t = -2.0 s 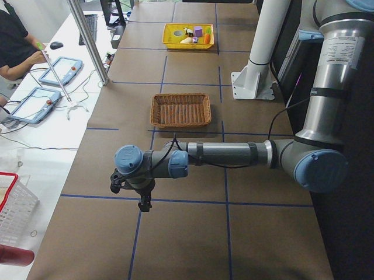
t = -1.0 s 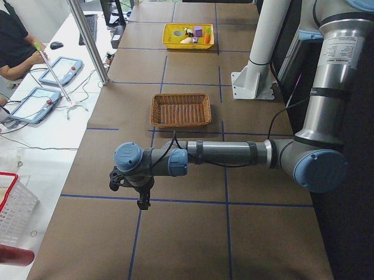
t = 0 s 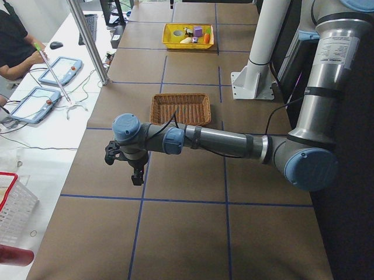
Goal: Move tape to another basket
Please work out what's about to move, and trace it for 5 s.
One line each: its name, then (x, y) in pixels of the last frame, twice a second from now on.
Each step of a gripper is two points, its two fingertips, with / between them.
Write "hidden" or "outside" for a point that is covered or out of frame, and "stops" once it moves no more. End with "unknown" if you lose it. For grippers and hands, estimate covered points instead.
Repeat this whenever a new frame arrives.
yellow tape roll: (178, 36) (178, 36) (178, 36) (178, 36) (177, 36) (177, 36) (175, 31) (173, 24) (172, 23) (173, 31) (185, 35)
robot's left gripper: (142, 183)/(146, 163) (142, 182)/(146, 162) (142, 182)/(146, 162) (142, 181)/(146, 162) (142, 181)/(146, 161) (143, 180)/(147, 161) (141, 178)/(145, 158) (136, 165)/(140, 147) (138, 139)/(141, 123) (148, 114)/(147, 97) (164, 91)/(160, 74)
robot's right gripper: (171, 8)/(171, 4) (171, 21)/(170, 16) (173, 30)/(171, 25) (175, 33)/(174, 28) (176, 35)/(175, 30) (176, 34)/(175, 32) (174, 28)/(174, 27) (172, 21)/(172, 21) (171, 23)/(171, 23) (175, 36)/(176, 37) (187, 41)/(187, 43)

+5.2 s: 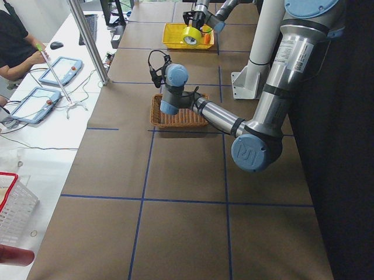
yellow tape roll: (191, 36) (201, 37) (206, 38) (207, 37) (208, 37) (207, 37) (206, 38) (205, 38) (199, 46) (193, 55) (187, 64)
robot's left gripper: (174, 75)/(167, 59) (190, 48)/(181, 34) (194, 42)/(184, 28) (197, 41)/(188, 27) (201, 40)/(191, 27) (203, 39)/(194, 26) (204, 38)/(195, 25) (201, 34)/(197, 29) (200, 33)/(198, 30) (192, 40)/(190, 37) (183, 58)/(181, 55)
robot's right gripper: (193, 41)/(193, 43) (203, 43)/(204, 45) (208, 43)/(208, 45) (209, 42)/(210, 44) (208, 42)/(208, 45) (207, 42)/(208, 45) (208, 44)/(208, 46) (208, 42)/(209, 47) (207, 37)/(209, 47) (200, 35)/(202, 46) (182, 35)/(184, 41)

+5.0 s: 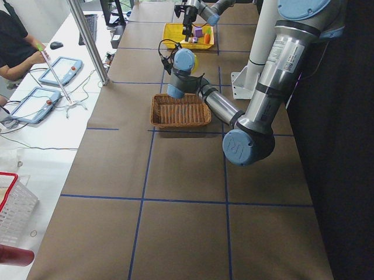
yellow tape roll: (188, 62) (178, 79) (179, 98) (180, 106) (181, 110) (181, 113) stops
robot's left gripper: (184, 57)/(182, 54) (178, 74)/(177, 71) (177, 94)/(177, 91) (181, 102)/(181, 99) (182, 106)/(182, 101) (180, 103)/(181, 90) (167, 120)/(171, 106) (152, 163)/(158, 145) (151, 195)/(157, 175) (150, 201)/(156, 180) (152, 212)/(157, 190)
robot's right gripper: (183, 35)/(186, 41) (174, 38)/(175, 36) (171, 32)/(170, 26) (171, 26)/(169, 20) (170, 24)/(169, 17) (170, 18)/(168, 11) (177, 5)/outside outside outside stops

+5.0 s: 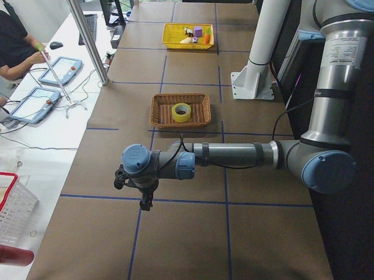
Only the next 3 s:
robot's left gripper: (152, 212)/(157, 190) (154, 215)/(159, 193) (157, 212)/(162, 189) (161, 210)/(165, 188) stops

